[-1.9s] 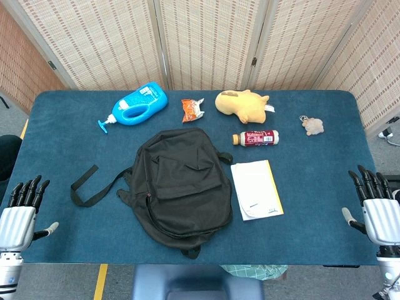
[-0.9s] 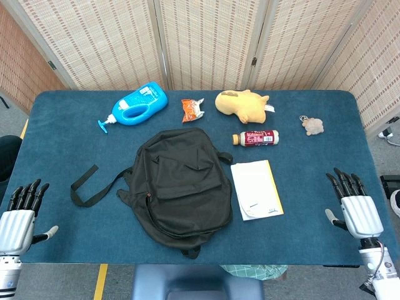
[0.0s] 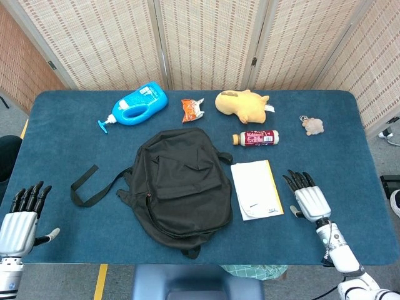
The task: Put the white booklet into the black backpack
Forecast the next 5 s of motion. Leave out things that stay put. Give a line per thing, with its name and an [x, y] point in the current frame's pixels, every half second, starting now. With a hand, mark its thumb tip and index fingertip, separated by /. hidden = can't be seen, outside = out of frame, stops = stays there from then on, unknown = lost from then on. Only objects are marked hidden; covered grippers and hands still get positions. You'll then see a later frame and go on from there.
white booklet: [257, 190] [257, 190] [249, 189] [249, 190] [249, 190] [249, 190] [249, 190] [248, 189] [247, 188] stops
right robot hand: [291, 207]/[283, 176] [284, 209]/[274, 179] [267, 215]/[254, 187] [269, 214]/[253, 187] [266, 206]/[252, 184] [264, 206]/[251, 186] [262, 206]/[249, 188] [260, 204]/[246, 186] [256, 201]/[241, 182] [253, 197]/[237, 182] [252, 196]/[240, 187]

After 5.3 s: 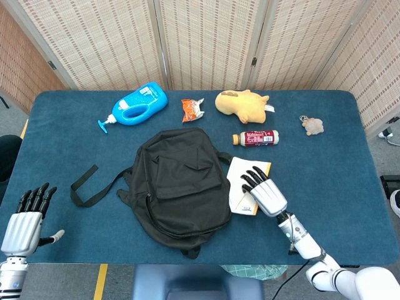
white booklet: [248, 186] [250, 185] [260, 178] [274, 167] [278, 165] [277, 168] [278, 169] [277, 170] [262, 190] [239, 218] [211, 228]
left robot hand: [64, 231]/[56, 187] [65, 231]/[58, 187] [77, 226]/[77, 183] [108, 224]/[123, 184] [138, 228]/[160, 193] [160, 232]/[181, 200] [169, 222]/[182, 197] [173, 211]/[182, 194] [169, 190]/[174, 177] [163, 165]/[166, 154] [160, 159]/[163, 148]
right robot hand: [252, 196]/[243, 189] [256, 196]/[253, 195] [273, 190]/[270, 188] [289, 184]/[285, 177] [292, 184]/[287, 174] [290, 186]/[284, 177] [290, 187]/[285, 177] [291, 189]/[285, 179] [281, 209]/[275, 200] [260, 234]/[252, 228] [227, 237]/[219, 232]

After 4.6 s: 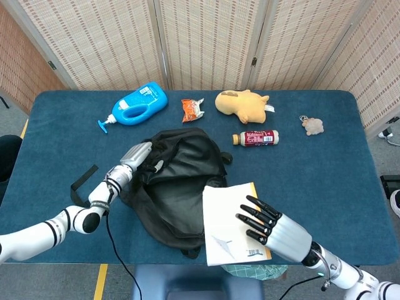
white booklet: [234, 224] [206, 228] [188, 221] [182, 208] [176, 201] [173, 194] [176, 193] [177, 194] hidden hidden hidden
left robot hand: [162, 161]/[165, 150] [159, 158]/[162, 148] [159, 158]/[162, 148] [159, 159]/[162, 148] [158, 159]/[161, 148] [157, 158]/[160, 148] [156, 158]/[159, 148] [156, 160]/[159, 149] [151, 169]/[153, 148] [138, 176]/[140, 148] [104, 178]/[104, 150]
right robot hand: [255, 238]/[247, 232] [221, 236]/[213, 232] [199, 227]/[191, 224] [188, 217]/[183, 213] [180, 208]/[176, 204] [175, 201]/[170, 196] [174, 201]/[168, 194] [182, 206]/[168, 189] [224, 209]/[207, 189] [265, 209]/[247, 184] [296, 201]/[284, 166]

